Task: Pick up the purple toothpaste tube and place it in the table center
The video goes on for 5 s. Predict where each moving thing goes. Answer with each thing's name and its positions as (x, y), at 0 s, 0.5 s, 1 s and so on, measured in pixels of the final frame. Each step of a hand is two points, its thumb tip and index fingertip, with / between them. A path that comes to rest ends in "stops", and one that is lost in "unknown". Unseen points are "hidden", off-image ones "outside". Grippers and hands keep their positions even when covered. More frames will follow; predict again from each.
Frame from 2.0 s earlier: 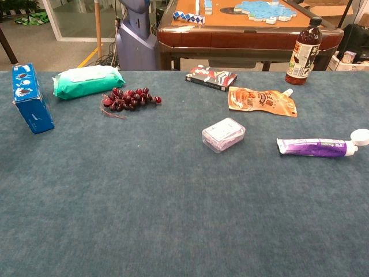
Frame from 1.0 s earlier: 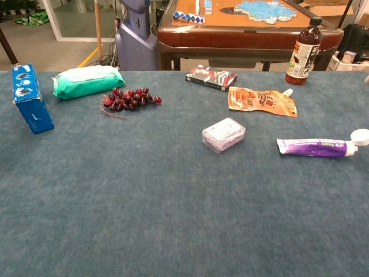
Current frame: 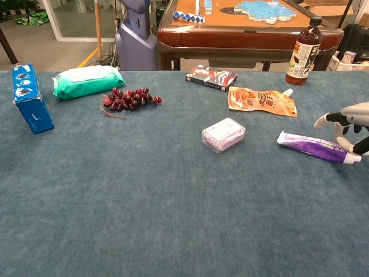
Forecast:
purple toothpaste tube: (321, 148) (318, 156) (319, 157) (319, 158) (319, 158) (317, 155) (311, 153) (310, 152) (308, 152) (309, 152) (311, 149)
right robot hand: (338, 139)/(315, 126) (337, 153)/(310, 132) (354, 151)/(325, 104) (352, 153)/(320, 103) (350, 168)/(306, 117) (325, 166)/(287, 115) (310, 158)/(281, 113) (313, 158)/(298, 136) (308, 156)/(299, 141) (309, 162)/(300, 143) (307, 158)/(301, 140)

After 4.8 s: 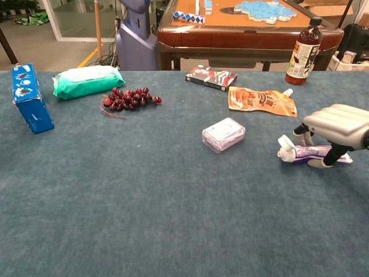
purple toothpaste tube: (311, 154) (311, 143) (306, 129) (278, 121) (244, 124) (214, 127) (204, 123) (199, 115) (200, 111) (185, 119) (148, 130)
right robot hand: (308, 163)/(302, 145) (306, 151)/(300, 133) (300, 137)/(291, 119) (273, 129)/(260, 111) (240, 132)/(225, 115) (211, 135)/(196, 119) (202, 131)/(188, 115) (195, 123)/(183, 105) (196, 118)/(187, 99) (182, 125)/(179, 103) (144, 138)/(149, 114)
left robot hand: outside outside (0, 107)/(37, 59) (38, 121)/(83, 73) (83, 134)/(135, 88) (105, 146)/(160, 103) (99, 157)/(155, 114) (98, 160)/(149, 122) (88, 142)/(132, 97) (63, 60)/(95, 50) (36, 3)/(81, 18)

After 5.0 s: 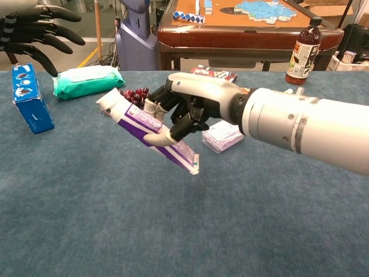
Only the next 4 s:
purple toothpaste tube: (148, 130) (121, 134) (95, 132) (77, 130) (75, 128) (105, 131) (186, 149) (205, 160) (201, 173)
right robot hand: (144, 138)/(149, 114) (114, 140)/(123, 116) (87, 138)/(99, 116) (68, 135)/(82, 114) (65, 132)/(81, 111) (97, 136)/(105, 112) (179, 154)/(176, 132) (205, 166)/(192, 143) (249, 127)/(226, 80)
left robot hand: (36, 3)/(81, 18) (58, 8)/(97, 21) (81, 22)/(112, 33) (96, 30)/(123, 40) (99, 29)/(125, 39) (87, 25)/(113, 33) (68, 37)/(93, 41) (59, 41)/(84, 43) (46, 53)/(65, 45)

